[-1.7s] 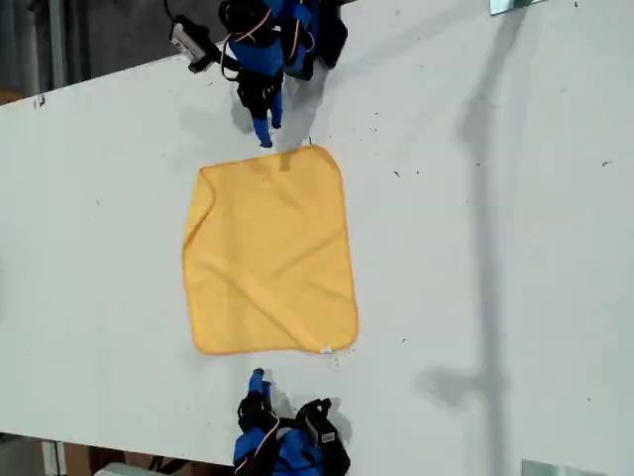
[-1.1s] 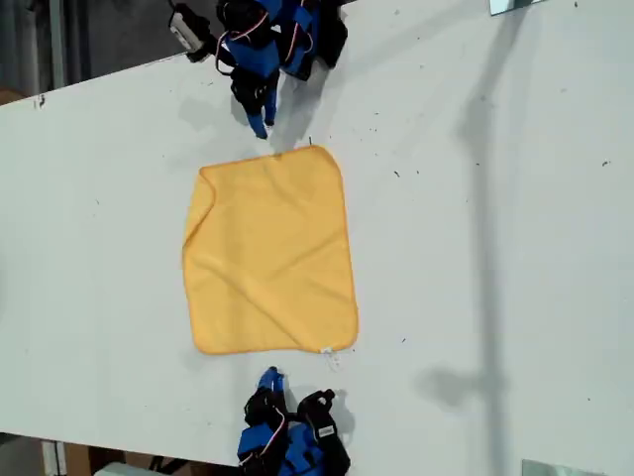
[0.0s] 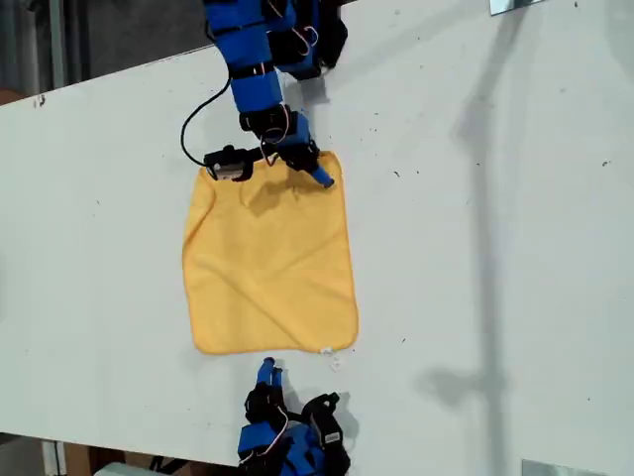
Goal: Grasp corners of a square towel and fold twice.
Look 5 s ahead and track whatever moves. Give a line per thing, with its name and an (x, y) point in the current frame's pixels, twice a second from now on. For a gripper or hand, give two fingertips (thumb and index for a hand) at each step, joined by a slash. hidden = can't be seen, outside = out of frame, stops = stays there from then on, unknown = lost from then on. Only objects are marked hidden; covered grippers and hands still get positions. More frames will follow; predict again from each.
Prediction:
yellow towel: (269, 254) (269, 254) (269, 255) (268, 255) (270, 255) (268, 253) (243, 255) (211, 262) (204, 263) (207, 262) (210, 261)
left gripper: (330, 184)/(316, 159) (328, 180)/(319, 162) (327, 176)/(321, 166) (326, 173)/(323, 169) (327, 172)/(324, 168) (314, 171)/(311, 167) (241, 178)/(242, 173) (173, 199)/(175, 195) (164, 203)/(166, 199) (179, 196)/(181, 192) (195, 191)/(197, 187)
right gripper: (269, 359)/(277, 369) (293, 353)/(299, 366) (316, 346)/(320, 364) (337, 332)/(340, 352) (346, 317)/(348, 330) (333, 310)/(333, 318) (266, 322)/(265, 329) (199, 344)/(200, 352) (183, 348)/(185, 356) (189, 343)/(190, 350) (202, 337)/(202, 344)
human hand on the left: outside outside outside outside outside outside outside (557, 71)/(553, 16) (570, 74)/(563, 31) (589, 79)/(578, 53) (603, 81)/(588, 63)

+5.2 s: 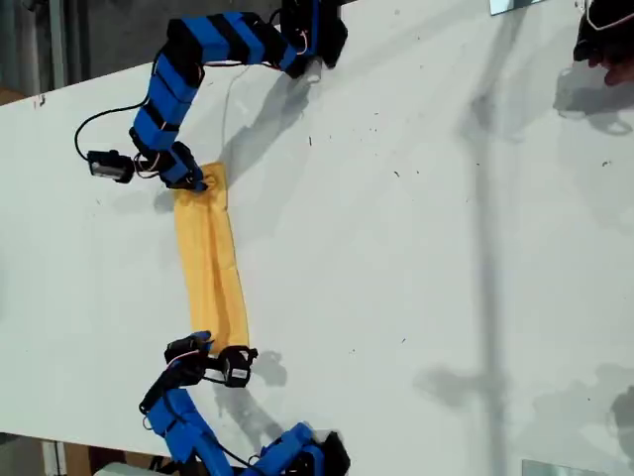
yellow towel: (211, 260) (214, 260) (215, 260) (215, 260) (215, 260) (215, 257) (213, 244) (210, 218) (204, 198) (201, 215) (201, 235)
left gripper: (202, 189)/(204, 185) (210, 191)/(212, 187) (217, 192)/(219, 188) (214, 201)/(214, 182) (210, 206)/(209, 173) (201, 192)/(200, 160) (205, 176)/(203, 164) (208, 147)/(205, 140) (186, 130)/(186, 124) (174, 185)/(177, 180) (176, 241)/(180, 237)
right gripper: (209, 333)/(210, 341) (219, 338)/(219, 346) (224, 340)/(223, 349) (221, 336)/(225, 353) (216, 335)/(225, 360) (202, 352)/(221, 378) (203, 358)/(225, 383) (213, 360)/(218, 375) stops
human hand on the left: (607, 81)/(590, 62) outside outside outside (627, 46)/(589, 27) (611, 62)/(567, 31) (607, 52)/(587, 29) outside outside outside (616, 150)/(607, 104)

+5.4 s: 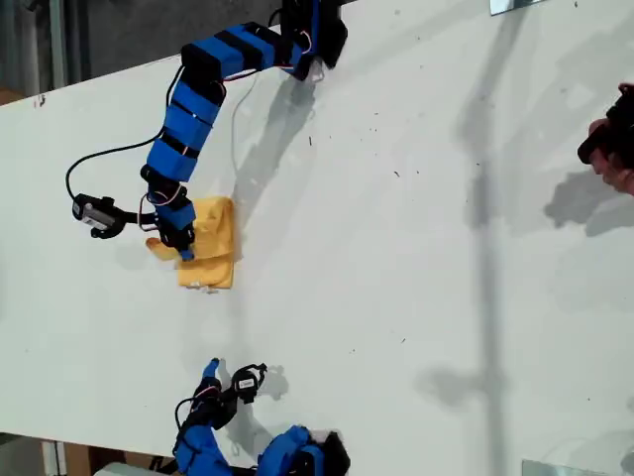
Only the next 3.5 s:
left gripper: (187, 260)/(190, 255) (196, 274)/(191, 246) (212, 239)/(206, 213) (240, 182)/(236, 157) (260, 160)/(258, 137) (263, 151)/(268, 129) (266, 142)/(274, 125) (267, 137)/(272, 124)
right gripper: (216, 359)/(215, 372) (216, 359)/(215, 372) (225, 358)/(231, 373) (246, 359)/(262, 375) (260, 362)/(272, 376) (271, 364)/(278, 375) (278, 365)/(281, 374) (278, 365)/(281, 374)

